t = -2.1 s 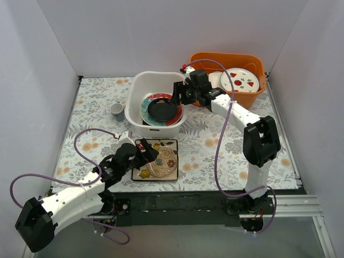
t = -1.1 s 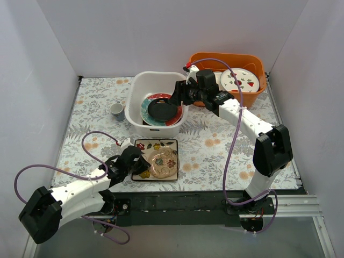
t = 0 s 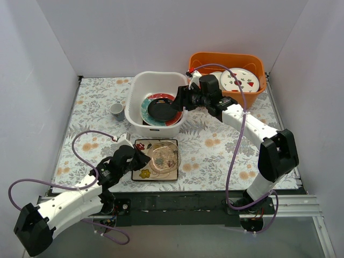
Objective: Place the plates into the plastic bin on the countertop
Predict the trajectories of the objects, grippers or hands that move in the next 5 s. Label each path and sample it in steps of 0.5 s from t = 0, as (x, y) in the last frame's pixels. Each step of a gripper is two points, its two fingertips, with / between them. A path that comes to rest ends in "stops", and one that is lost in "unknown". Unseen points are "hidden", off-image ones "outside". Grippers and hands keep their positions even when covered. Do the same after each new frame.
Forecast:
clear glass plate: (164, 157) (163, 150) (164, 148) (167, 144) (168, 141) (168, 142) (169, 144) (169, 148) (169, 146) (164, 133) (162, 113)
robot's left gripper: (149, 158)/(149, 158) (148, 151)/(149, 151) (148, 149)/(149, 149) (152, 145)/(152, 144) (152, 143)/(153, 142) (152, 143)/(153, 142) (153, 144)/(154, 143) (150, 141)/(159, 138) (145, 141)/(160, 136) (138, 145)/(152, 139) (140, 147)/(154, 141)
robot's right gripper: (170, 106)/(179, 104) (170, 114)/(177, 112) (171, 119)/(178, 117) (175, 128)/(182, 125) (174, 130)/(179, 129) (174, 134)/(174, 134) (175, 135)/(175, 135) (175, 138)/(175, 138) (175, 137)/(175, 137) (169, 125)/(169, 125) (170, 106)/(170, 106)

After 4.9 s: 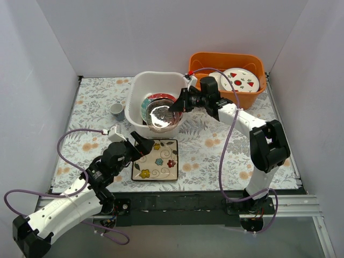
clear glass plate: (163, 115) (160, 103) (162, 105) (162, 106) stops
square floral plate: (155, 160) (155, 160) (155, 160) (155, 160) (155, 160) (155, 160) (159, 160) (165, 159) (171, 160) stops
robot's left gripper: (139, 147)/(153, 140) (143, 147)/(157, 141) (139, 154)/(154, 146) (133, 158)/(147, 148) (130, 164)/(145, 153) (129, 167)/(143, 156) (134, 163)/(145, 156) (143, 159)/(154, 153) (151, 155)/(162, 150) (154, 153)/(165, 149) (149, 158)/(161, 154)
robot's right gripper: (169, 109)/(169, 109) (167, 95)/(167, 95) (167, 98)/(169, 98) (164, 97)/(170, 96) (166, 96)/(174, 96) (172, 95)/(180, 95) (181, 121)/(187, 120) (186, 147)/(192, 147) (187, 154)/(192, 155) (188, 159)/(188, 161) (184, 157)/(184, 157)

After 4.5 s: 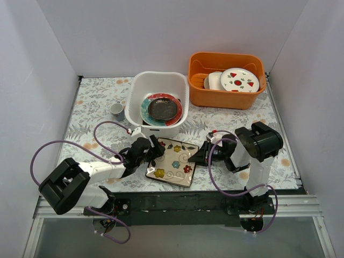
square floral plate: (173, 162) (171, 162) (170, 162) (178, 160) (176, 155) (173, 140) (167, 118) (163, 101) (162, 95) (160, 94) (156, 100)
robot's left gripper: (153, 153)/(165, 149) (149, 159)/(161, 154) (147, 159)/(161, 154) (149, 147)/(164, 142) (139, 148)/(153, 141) (139, 149)/(153, 142) (142, 147)/(156, 142) (145, 149)/(159, 145) (141, 152)/(155, 147) (142, 154)/(156, 148) (144, 152)/(159, 147)
robot's right gripper: (188, 160)/(188, 161) (184, 156)/(184, 157) (185, 156)/(185, 156) (193, 154)/(193, 154) (190, 142)/(190, 142) (189, 136)/(189, 136) (183, 112)/(183, 112) (177, 92)/(177, 92) (177, 82)/(177, 82) (173, 89)/(173, 89) (170, 94)/(170, 94)

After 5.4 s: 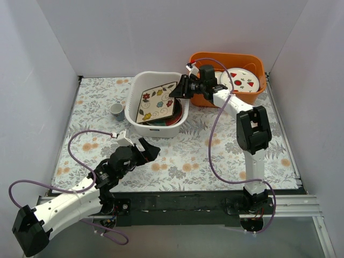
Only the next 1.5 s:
robot's left gripper: (145, 152)/(159, 148) (141, 153)/(156, 148) (144, 153)/(160, 148) (154, 142)/(170, 139)
robot's right gripper: (170, 95)/(173, 96) (173, 96)/(179, 97) (182, 107)/(192, 106) (196, 123)/(209, 121)

